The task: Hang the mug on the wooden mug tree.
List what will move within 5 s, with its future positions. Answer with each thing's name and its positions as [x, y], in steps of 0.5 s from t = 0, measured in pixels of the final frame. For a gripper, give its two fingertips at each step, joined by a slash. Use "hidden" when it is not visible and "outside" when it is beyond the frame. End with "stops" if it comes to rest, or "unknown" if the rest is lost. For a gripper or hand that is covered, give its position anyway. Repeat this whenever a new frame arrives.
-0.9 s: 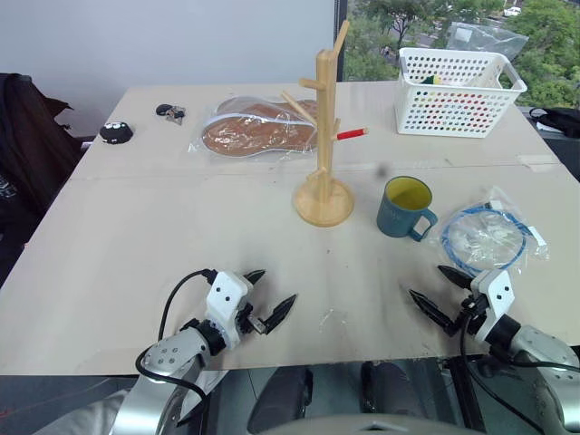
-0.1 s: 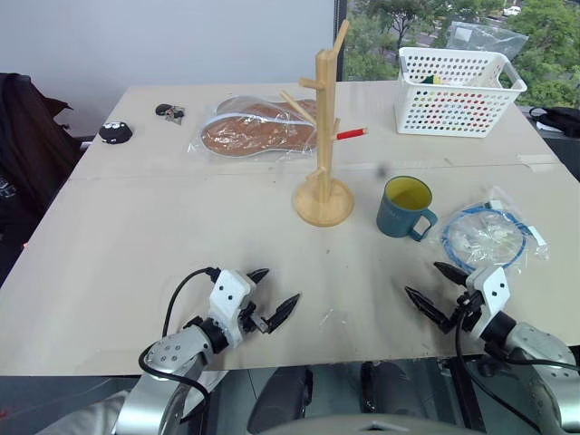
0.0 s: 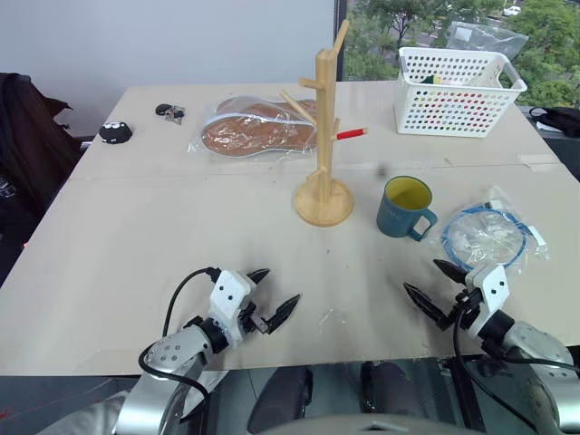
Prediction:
teal mug with yellow interior: [405, 208] [405, 208] [411, 220] [393, 227] [397, 233] [373, 246] [361, 248] stops
blue cable in clear plastic bag: [488, 236] [488, 234] [484, 228] [466, 221] [448, 221] [437, 221] [436, 222] [438, 221] [450, 219] [462, 216] [485, 212]
left gripper: [270, 269]/[301, 294] [300, 230]/[322, 269] [307, 229]/[328, 271] [304, 227]/[328, 266] [303, 225]/[329, 264] [303, 235]/[328, 274] [306, 242]/[328, 285] [321, 230]/[342, 276] [333, 213]/[353, 261] [346, 196]/[363, 245] [368, 179]/[383, 230]
right gripper: [433, 259]/[403, 283] [445, 228]/[407, 235] [429, 228]/[423, 231] [416, 226]/[411, 232] [419, 229]/[415, 235] [401, 237]/[392, 246] [415, 231]/[386, 253] [450, 225]/[422, 252] [459, 221]/[445, 239] [469, 217]/[469, 226] [514, 215]/[516, 222]

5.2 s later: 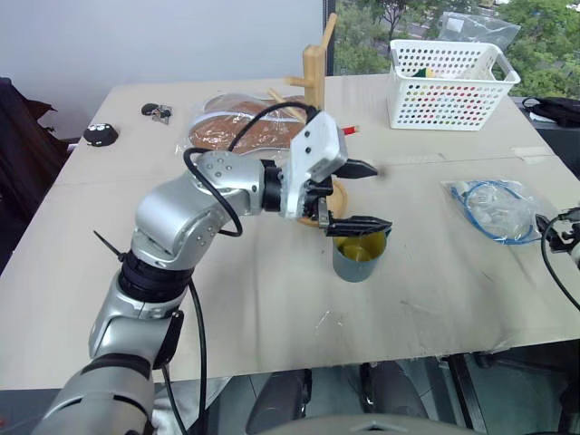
teal mug with yellow interior: [361, 248] [361, 248] [360, 249] [355, 252] [357, 251] [363, 251] [376, 203] [389, 156] [373, 153] [350, 159] [338, 165]
left gripper: [378, 172]/[392, 224] [332, 217]/[345, 265] [303, 227]/[322, 272] [299, 226]/[319, 271] [302, 224]/[322, 269] [304, 219]/[325, 266] [286, 189]/[322, 225] [268, 160]/[319, 185] [266, 176]/[314, 203] [267, 177]/[314, 205] [272, 180]/[315, 210]
right gripper: [536, 215]/[536, 222] [467, 226]/[436, 245] [410, 220]/[386, 239] [406, 224]/[382, 245] [393, 222]/[376, 243] [384, 232]/[381, 240] [387, 173]/[387, 180] [390, 113]/[392, 121] [372, 111]/[374, 120] [344, 106]/[355, 130] [415, 61]/[398, 111]

